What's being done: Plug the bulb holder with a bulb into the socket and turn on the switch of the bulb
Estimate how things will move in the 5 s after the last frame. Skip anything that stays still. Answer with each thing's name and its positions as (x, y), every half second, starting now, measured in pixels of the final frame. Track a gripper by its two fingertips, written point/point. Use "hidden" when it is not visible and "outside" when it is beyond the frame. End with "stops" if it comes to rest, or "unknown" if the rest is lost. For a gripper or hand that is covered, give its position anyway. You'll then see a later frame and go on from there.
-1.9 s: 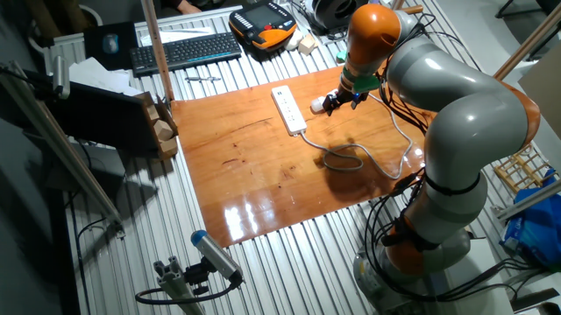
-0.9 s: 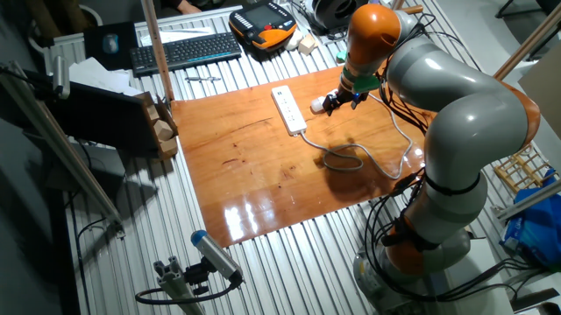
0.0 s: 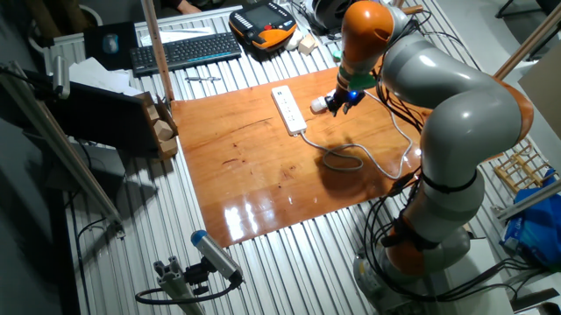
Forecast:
gripper: (333, 115)/(343, 112) (336, 114)/(337, 114) (335, 114)/(335, 114) (335, 112)/(335, 112) (334, 111)/(334, 111) (337, 107)/(337, 107) (338, 106)/(338, 106) (338, 102)/(338, 102) stops

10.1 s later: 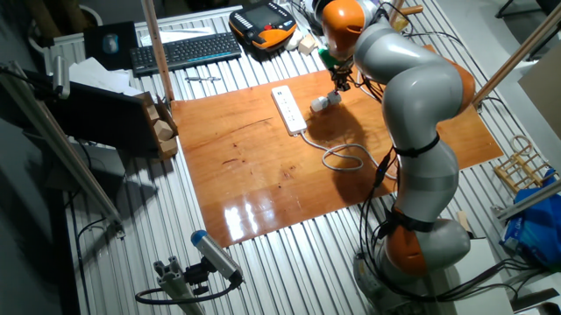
gripper: (336, 90)/(336, 90) (335, 89)/(336, 90) (333, 84)/(337, 93) (332, 82)/(339, 95) (331, 83)/(338, 97) (330, 85)/(338, 98) (330, 87)/(338, 100) stops

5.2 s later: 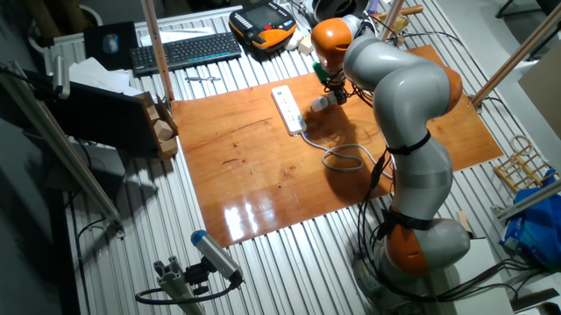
white bulb holder with bulb: (325, 102) (325, 102) (326, 102) (325, 100) (320, 99) (315, 99) (311, 99) (309, 98) (307, 97) (306, 97) (302, 97)
gripper: (331, 90)/(338, 103) (332, 93)/(337, 102) (332, 93)/(337, 101) (333, 91)/(338, 99) (327, 90)/(333, 98) (320, 90)/(326, 98) (317, 90)/(322, 98) (315, 89)/(320, 97) stops

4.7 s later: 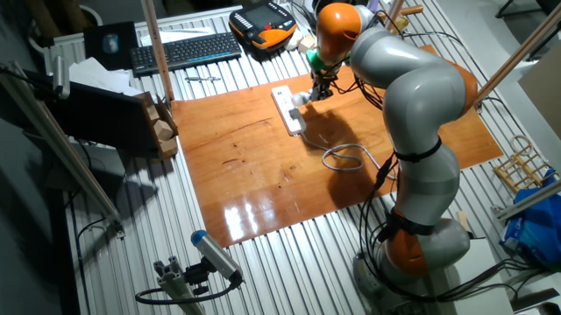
white bulb holder with bulb: (305, 97) (299, 96) (290, 98) (285, 99) (281, 101) stops
gripper: (315, 89)/(319, 98) (308, 89)/(312, 98) (299, 91)/(303, 100) (291, 94)/(295, 103) (289, 95)/(292, 105) stops

